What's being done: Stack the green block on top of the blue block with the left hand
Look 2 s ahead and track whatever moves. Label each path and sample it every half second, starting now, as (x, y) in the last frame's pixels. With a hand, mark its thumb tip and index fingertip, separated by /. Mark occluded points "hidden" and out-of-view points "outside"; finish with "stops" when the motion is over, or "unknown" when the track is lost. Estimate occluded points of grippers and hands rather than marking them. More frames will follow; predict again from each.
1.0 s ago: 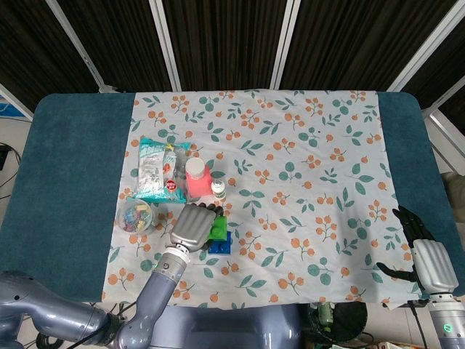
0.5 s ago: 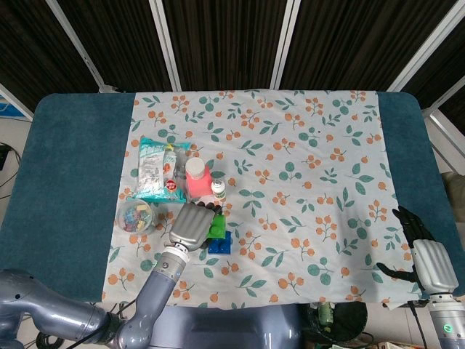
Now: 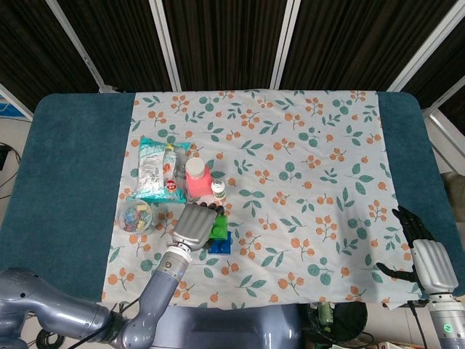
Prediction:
left hand: (210, 242)/(221, 212) (215, 244)/(227, 214) (214, 245)/(226, 216) (212, 247)/(225, 217) (206, 243)/(221, 199)

